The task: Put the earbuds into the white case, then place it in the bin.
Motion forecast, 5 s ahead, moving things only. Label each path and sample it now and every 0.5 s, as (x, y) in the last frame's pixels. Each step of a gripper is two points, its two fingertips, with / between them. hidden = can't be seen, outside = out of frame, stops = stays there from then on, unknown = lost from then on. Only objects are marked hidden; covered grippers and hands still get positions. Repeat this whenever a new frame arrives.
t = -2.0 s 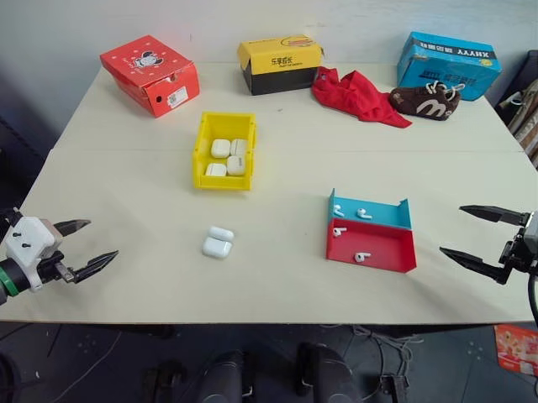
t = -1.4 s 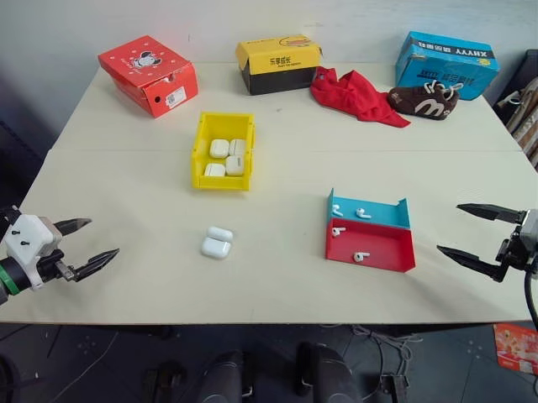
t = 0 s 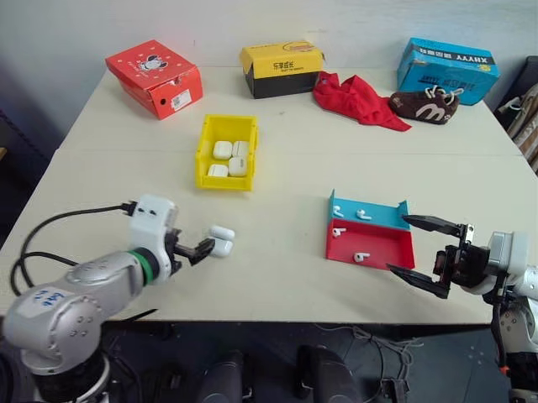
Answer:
white earbud case: (219, 241) (223, 241) (227, 242) (233, 241) (204, 206) (265, 186) (271, 197) (276, 210) (277, 213) stops
white earbud: (361, 256) (362, 257) (364, 258) (365, 258) (364, 258) (371, 262) (368, 259) stops
white earbud: (363, 215) (364, 215) (365, 216) (367, 217) (367, 216) (374, 219) (370, 217) (369, 216) stops
left gripper: (182, 231)/(214, 240) (199, 238)/(234, 248) (208, 240)/(245, 253) (220, 241)/(245, 248) (195, 202)/(221, 217) (274, 172)/(282, 214) (284, 183)/(285, 226) (290, 195)/(288, 239) (290, 199)/(289, 242) stops
right gripper: (401, 217)/(386, 264) (398, 215)/(382, 264) (396, 206)/(377, 257) (395, 197)/(373, 247) (400, 207)/(381, 254) (509, 281)/(476, 312) (426, 258)/(409, 291) (370, 246)/(365, 271) (363, 247)/(363, 272) (357, 249)/(361, 273) (358, 255)/(361, 264)

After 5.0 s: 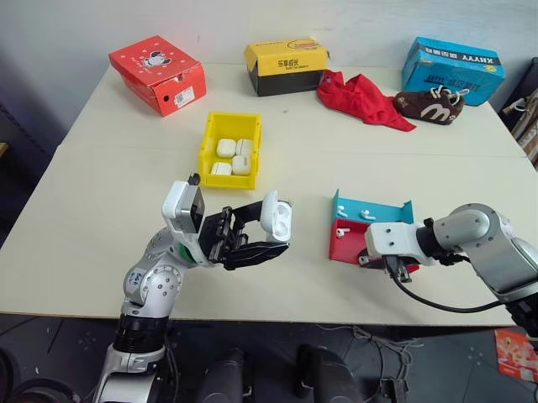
white earbud case: (277, 217) (275, 218) (266, 191) (277, 180) (283, 180) (287, 181) (278, 185) (266, 189) (254, 193) stops
white earbud: (366, 259) (366, 259) (351, 183) (298, 133) (291, 157) (299, 165) (288, 172) (274, 179) (261, 186) stops
left gripper: (288, 202)/(289, 245) (288, 204)/(288, 246) (284, 180)/(279, 220) (295, 171)/(288, 209) (294, 170)/(298, 207) (298, 171)/(301, 209) (287, 175)/(292, 212) (275, 179)/(280, 215) (262, 182)/(267, 217) stops
right gripper: (358, 255)/(361, 264) (358, 255)/(361, 265) (345, 175)/(343, 188) (293, 123)/(288, 138) (287, 147)/(282, 160) (295, 156)/(291, 169) (352, 172)/(340, 190) (424, 190)/(402, 215) (495, 208)/(463, 240) (430, 187)/(413, 216) (380, 196)/(375, 213)

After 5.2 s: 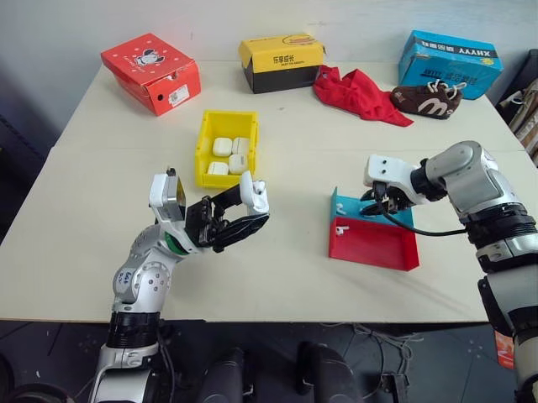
white earbud case: (255, 193) (255, 192) (255, 191) (260, 184) (270, 172) (274, 169) (276, 169) (275, 168) (280, 185) (292, 215) (265, 186)
white earbud: (259, 186) (259, 185) (259, 184) (264, 176) (276, 163) (280, 160) (281, 160) (280, 160) (277, 159) hidden hidden
white earbud: (366, 212) (365, 212) (365, 211) (360, 181) (335, 140) (301, 153) (287, 166) (284, 170) (281, 173) hidden hidden
left gripper: (261, 181)/(270, 216) (261, 180)/(270, 215) (261, 179)/(270, 214) (266, 171)/(275, 207) (279, 157)/(287, 196) (284, 154)/(291, 192) (284, 155)/(292, 191) (283, 156)/(291, 191) (285, 171)/(293, 206) (295, 199)/(301, 232) (263, 174)/(277, 200)
right gripper: (361, 199)/(360, 212) (362, 202)/(361, 216) (362, 204)/(362, 216) (357, 176)/(355, 185) (333, 132)/(329, 144) (299, 145)/(294, 157) (285, 158)/(281, 171) (293, 168)/(289, 187) (304, 186)/(302, 205) (301, 203)/(300, 208) (357, 199)/(344, 212)

